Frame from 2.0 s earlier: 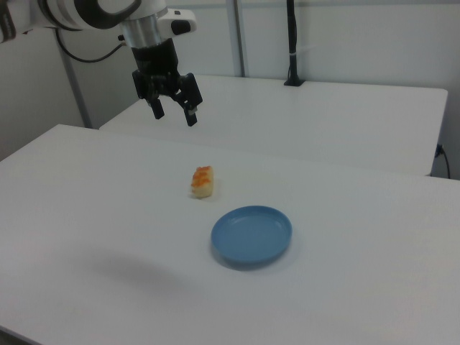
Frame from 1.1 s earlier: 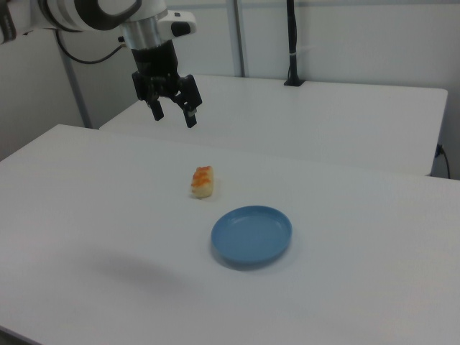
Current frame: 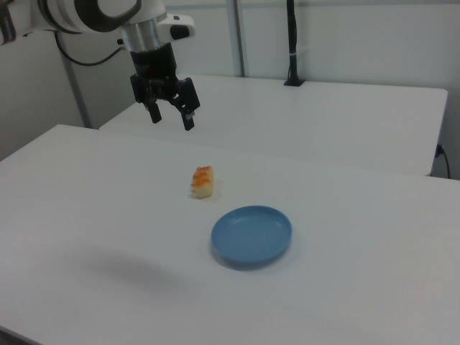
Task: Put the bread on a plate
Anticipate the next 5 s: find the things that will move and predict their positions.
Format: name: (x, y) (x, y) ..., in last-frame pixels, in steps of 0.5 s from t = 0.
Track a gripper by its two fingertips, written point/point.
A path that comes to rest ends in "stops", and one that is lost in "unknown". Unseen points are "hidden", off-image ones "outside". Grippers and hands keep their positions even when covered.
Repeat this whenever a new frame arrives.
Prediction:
gripper: (192, 128)/(162, 122) (192, 130)/(162, 124) (193, 134)/(164, 128) (205, 149)/(175, 144) (205, 140)/(174, 140) (211, 149)/(181, 152) (210, 160)/(181, 164) (216, 170)/(189, 173) (214, 177)/(187, 179) (217, 182)/(191, 184) (214, 189)/(199, 190)

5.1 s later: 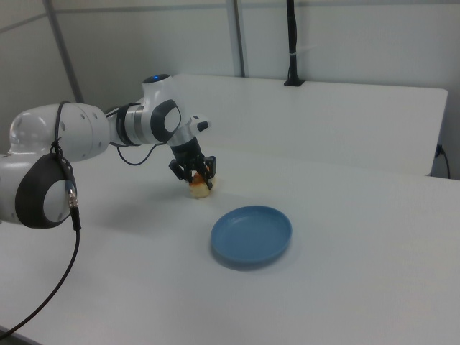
bread with browned top: (202, 182) (201, 160) (208, 161) (217, 168) (226, 175) (242, 199) (254, 220) (255, 229) stops
gripper: (213, 189)/(199, 190) (212, 170)/(199, 170) (209, 148)/(196, 147) (218, 143)/(204, 139) (231, 181)/(219, 176) (249, 207)/(238, 202) (260, 232)/(249, 227) (267, 232)/(246, 224) (259, 198)/(236, 190) (198, 130)/(170, 122) (160, 128)/(130, 122)

